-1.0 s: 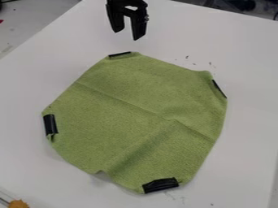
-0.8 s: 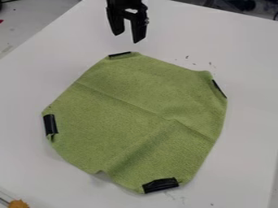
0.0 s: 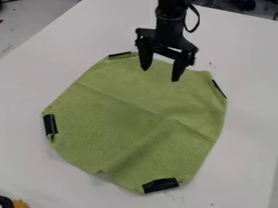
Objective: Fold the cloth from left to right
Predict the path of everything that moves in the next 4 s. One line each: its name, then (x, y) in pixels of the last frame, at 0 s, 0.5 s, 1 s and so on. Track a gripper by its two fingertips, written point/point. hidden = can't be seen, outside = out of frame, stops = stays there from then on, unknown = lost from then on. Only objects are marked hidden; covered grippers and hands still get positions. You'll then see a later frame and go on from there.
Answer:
green cloth: (138, 121) (138, 121) (138, 121) (138, 121) (136, 122) (133, 122) (148, 116) (155, 111) (158, 107)
black robot gripper: (145, 70)/(174, 81) (77, 85)/(110, 92) (38, 106)/(72, 110) (32, 118)/(61, 123) (33, 125)/(49, 132) (41, 117)/(47, 120) (79, 72)/(83, 73) (128, 83)/(132, 83) (141, 87)/(145, 88)

